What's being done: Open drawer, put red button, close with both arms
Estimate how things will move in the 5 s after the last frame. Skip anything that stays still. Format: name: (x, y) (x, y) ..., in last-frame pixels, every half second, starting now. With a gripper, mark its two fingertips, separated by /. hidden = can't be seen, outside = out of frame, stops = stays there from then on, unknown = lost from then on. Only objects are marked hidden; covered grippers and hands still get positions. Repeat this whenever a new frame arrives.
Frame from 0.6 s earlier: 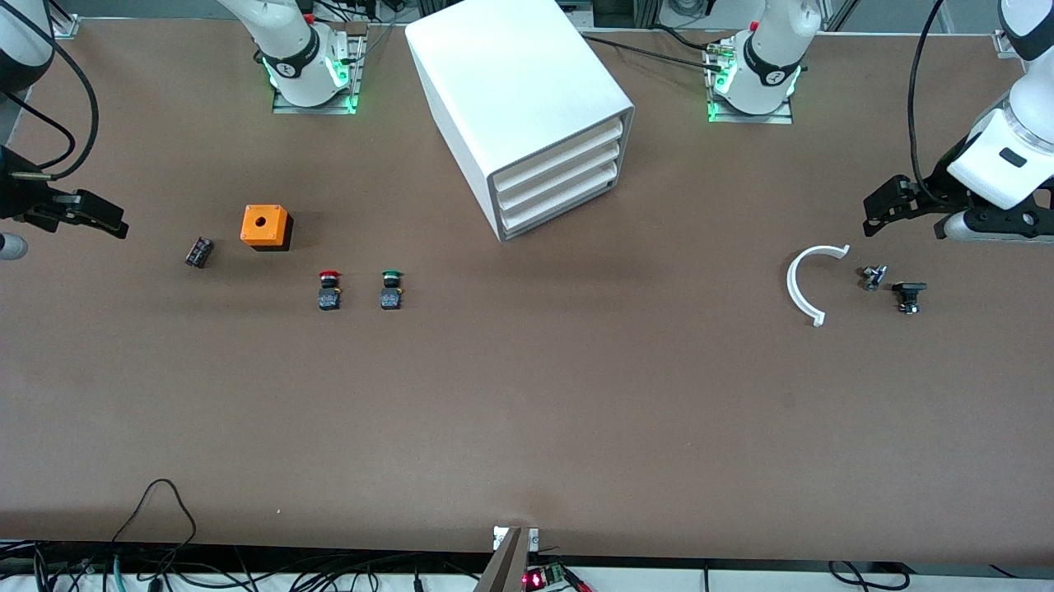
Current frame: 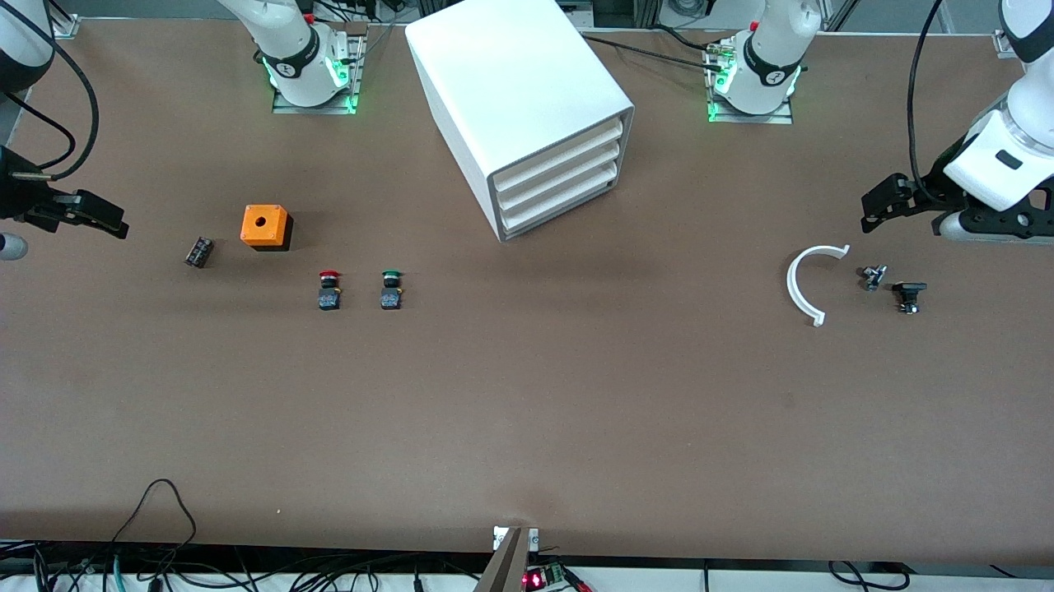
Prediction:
red push button: (329, 291) (329, 291) (329, 291) (329, 291) (329, 291) (329, 291) (329, 291) (329, 291) (327, 299) (337, 317) (413, 305)
white drawer: (534, 128) (534, 128) (534, 128) (534, 128) (534, 128) (534, 128) (566, 179) (583, 209) stops
robot's left gripper: (866, 227)/(931, 229) (834, 236)/(896, 240) (718, 245)/(763, 252) (603, 234)/(635, 239) (562, 187)/(589, 194) (557, 166)/(573, 171) (589, 210)/(596, 211) (624, 255)/(641, 258) (742, 250)/(782, 264) (850, 236)/(912, 247) (878, 235)/(942, 244)
robot's right gripper: (59, 227)/(123, 233) (61, 226)/(124, 232) (93, 234)/(152, 239) (196, 282)/(245, 281) (260, 289)/(305, 282) (282, 303)/(325, 295) (301, 303)/(343, 293) (309, 296)/(347, 287) (318, 298)/(337, 294) (311, 328)/(333, 321) (404, 314)/(422, 296)

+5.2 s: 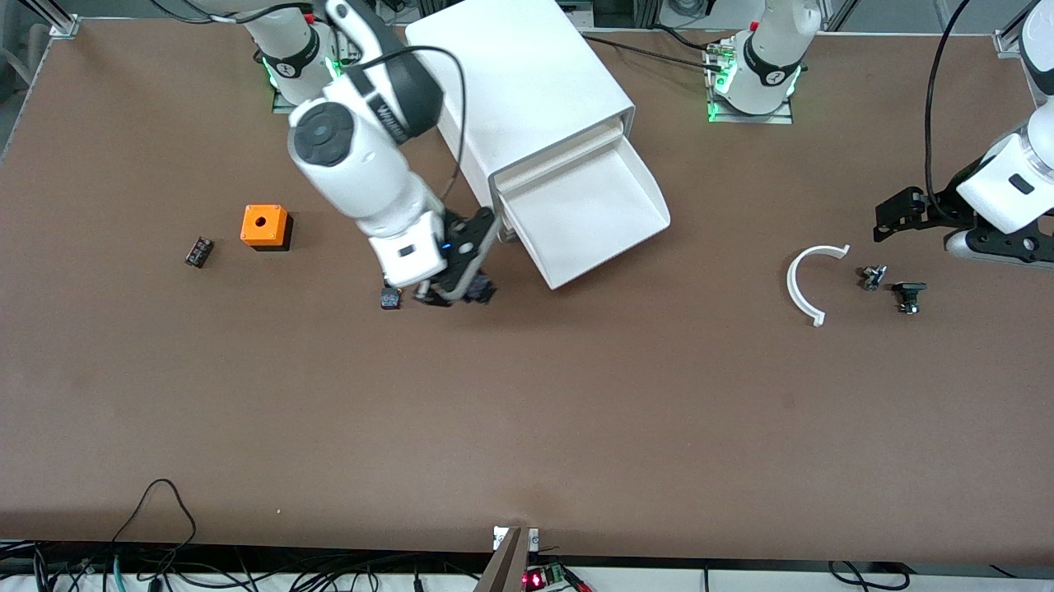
red push button: (476, 286) (565, 235) (571, 228) (574, 224) hidden (575, 222) (575, 222) (564, 207) (547, 178) hidden hidden
white drawer: (583, 209) (583, 209) (583, 209) (583, 209) (583, 209) (583, 209) (583, 209) (571, 191) (548, 153) (535, 131) (534, 128)
robot's left gripper: (879, 236)/(943, 245) (885, 239)/(952, 245) (885, 239)/(952, 245) (885, 239)/(952, 244) (882, 243)/(949, 248) (783, 284)/(840, 282) (677, 307)/(723, 298) (614, 267)/(658, 259) (572, 215)/(616, 214) (568, 201)/(613, 201) (593, 220)/(638, 216)
robot's right gripper: (465, 300)/(478, 278) (559, 250)/(561, 228) (577, 234)/(573, 214) (578, 235)/(570, 212) (572, 261)/(570, 217) (448, 308)/(483, 268) (338, 324)/(395, 317) (201, 295)/(255, 318) (52, 240)/(112, 258) (57, 226)/(119, 238) (68, 197)/(129, 205)

